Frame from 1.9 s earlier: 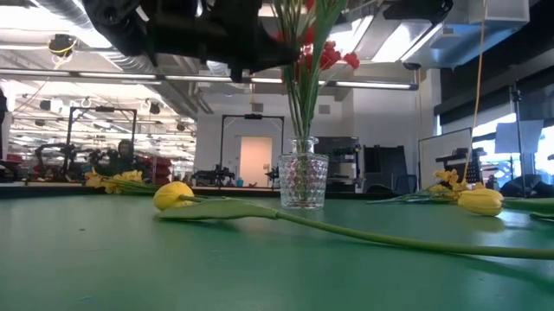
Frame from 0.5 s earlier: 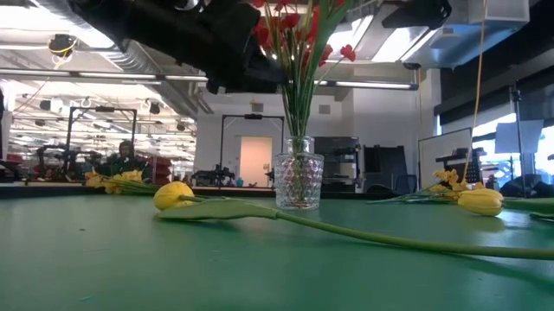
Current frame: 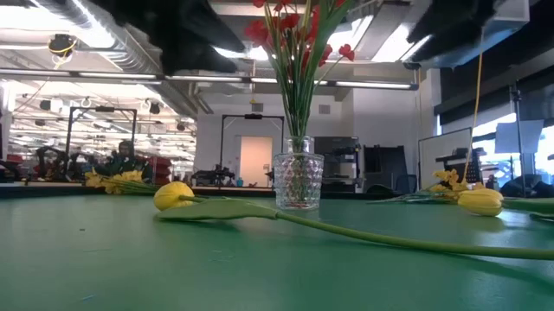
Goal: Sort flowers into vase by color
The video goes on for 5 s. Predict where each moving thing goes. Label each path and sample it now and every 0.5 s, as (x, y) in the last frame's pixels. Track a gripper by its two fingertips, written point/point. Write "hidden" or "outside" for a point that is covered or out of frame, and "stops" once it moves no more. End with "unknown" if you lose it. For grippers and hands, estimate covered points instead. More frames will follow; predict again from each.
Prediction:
yellow tulip: (507, 204) (507, 204) (507, 204) (507, 204) (507, 204) (507, 204) (503, 202) (474, 132) (456, 52) (429, 35) (398, 32)
robot's left gripper: (236, 69)/(243, 52) (217, 59)/(224, 31) (212, 57)/(217, 27) (211, 55)/(216, 25) (209, 52)/(214, 21) (208, 51)/(213, 19) (214, 57)/(220, 28) (214, 58)/(221, 29) (227, 54)/(234, 30) (254, 41)/(264, 26) (260, 18)/outside
robot's right gripper: (409, 41)/(415, 61) (498, 100)/(499, 119) outside outside outside outside outside (525, 153)/(526, 153) (442, 37)/(443, 37) (442, 38)/(442, 38) outside

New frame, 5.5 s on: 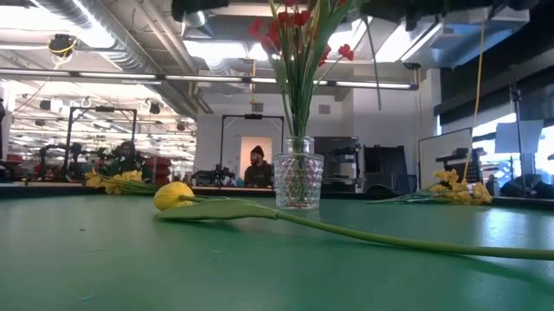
yellow tulip: (367, 30) (332, 36) (319, 50) (314, 59) (310, 69) (306, 76) stops
sprig of small yellow flowers: (441, 192) (441, 192) (441, 192) (441, 192) (441, 192) (441, 192) (441, 192) (442, 192) (444, 194) (420, 193) (390, 191)
robot's left gripper: (229, 4)/outside (233, 56)/(239, 44) (234, 77)/(242, 67) (231, 80)/(239, 71) (229, 81)/(238, 73) (224, 85)/(233, 79) (213, 100)/(222, 94) (219, 95)/(227, 88) stops
robot's right gripper: (361, 12)/(361, 12) (331, 41)/(331, 41) (318, 53)/(318, 53) (298, 76)/(298, 76) (296, 87)/(297, 90) (313, 89)/(317, 97) (361, 114)/(373, 121) (393, 170)/(414, 172) (404, 188)/(430, 191) (401, 197)/(426, 200) (405, 201)/(407, 201)

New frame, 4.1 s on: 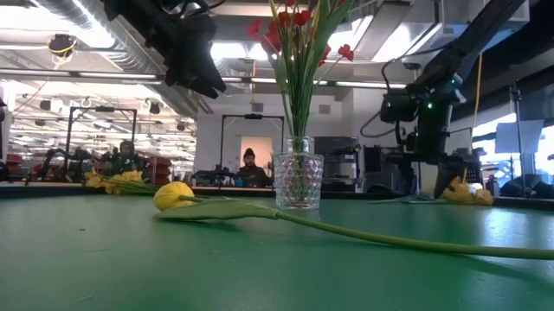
sprig of small yellow flowers: (445, 194) (414, 193) (383, 191) (359, 115) (337, 56) (323, 69) (307, 83) (284, 100) (272, 111) stops
robot's left gripper: (217, 97)/(224, 90) (216, 96)/(223, 89) (219, 95)/(225, 87) (218, 95)/(225, 88) (228, 82)/(235, 74) (232, 76)/(240, 69) (232, 76)/(240, 69) (229, 79)/(237, 72) (224, 86)/(233, 79) (169, 121)/(184, 118) (145, 158)/(164, 157)
robot's right gripper: (409, 194)/(436, 196) (400, 197)/(422, 200) (411, 201)/(412, 201) (376, 141)/(377, 141) (334, 62)/(334, 62) (311, 79)/(311, 79) (296, 109)/(296, 109) (293, 107)/(293, 113) (298, 86)/(296, 102) (321, 61)/(323, 74) (334, 53)/(337, 66)

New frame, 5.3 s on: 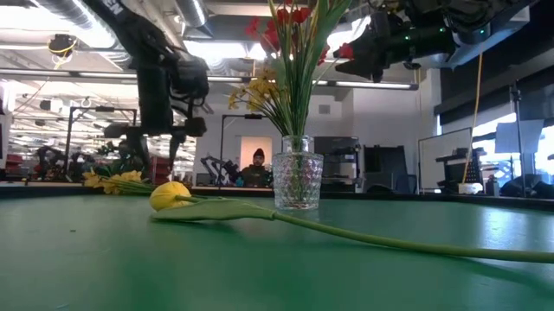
sprig of small yellow flowers: (124, 184) (124, 184) (124, 183) (132, 171) (176, 117) (220, 63) (254, 26) (271, 10) hidden hidden hidden
robot's left gripper: (150, 170)/(170, 169) (146, 174)/(165, 172) (144, 195)/(163, 193) (148, 199)/(164, 197) (165, 194)/(166, 194) (215, 107)/(216, 107) (249, 32)/(250, 32) (274, 8)/(275, 8) outside outside outside
robot's right gripper: (335, 55)/(337, 69) (335, 51)/(336, 66) (337, 57)/(337, 72) (337, 56)/(337, 71) (337, 53)/(336, 69) (336, 54)/(336, 71) (340, 65)/(342, 79) (344, 30)/(345, 40) outside/(321, 4) outside outside

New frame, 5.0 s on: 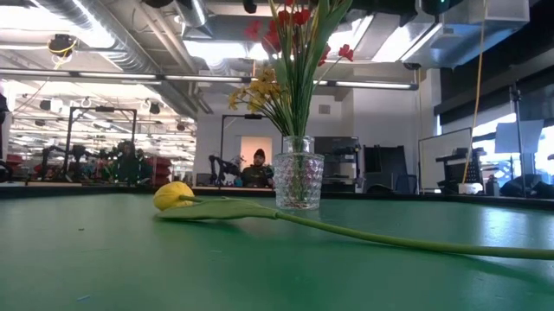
robot's right gripper: outside outside outside outside (305, 5)/(305, 5) outside/(305, 6) outside outside outside outside outside

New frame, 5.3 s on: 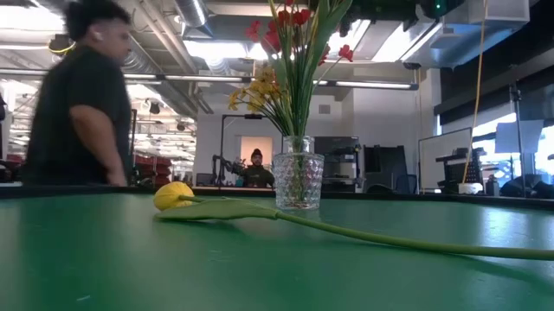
sprig of small yellow flowers: (322, 9) (337, 19) (330, 36) (325, 57) (306, 81) (282, 101) (270, 108) (271, 105) (275, 104) (287, 104) (287, 104)
robot's left gripper: outside (224, 12)/(234, 3) (218, 55)/(224, 43) (214, 77)/(219, 65) stops
robot's right gripper: (310, 4)/(310, 5) (331, 24)/(331, 25) (331, 48)/(331, 49) (312, 75)/(312, 75) (298, 100)/(298, 100) (294, 117)/(294, 118) (290, 130)/(290, 132) (291, 128)/(290, 130) (297, 116)/(294, 126) (310, 119)/(308, 128) (334, 105)/(334, 113)

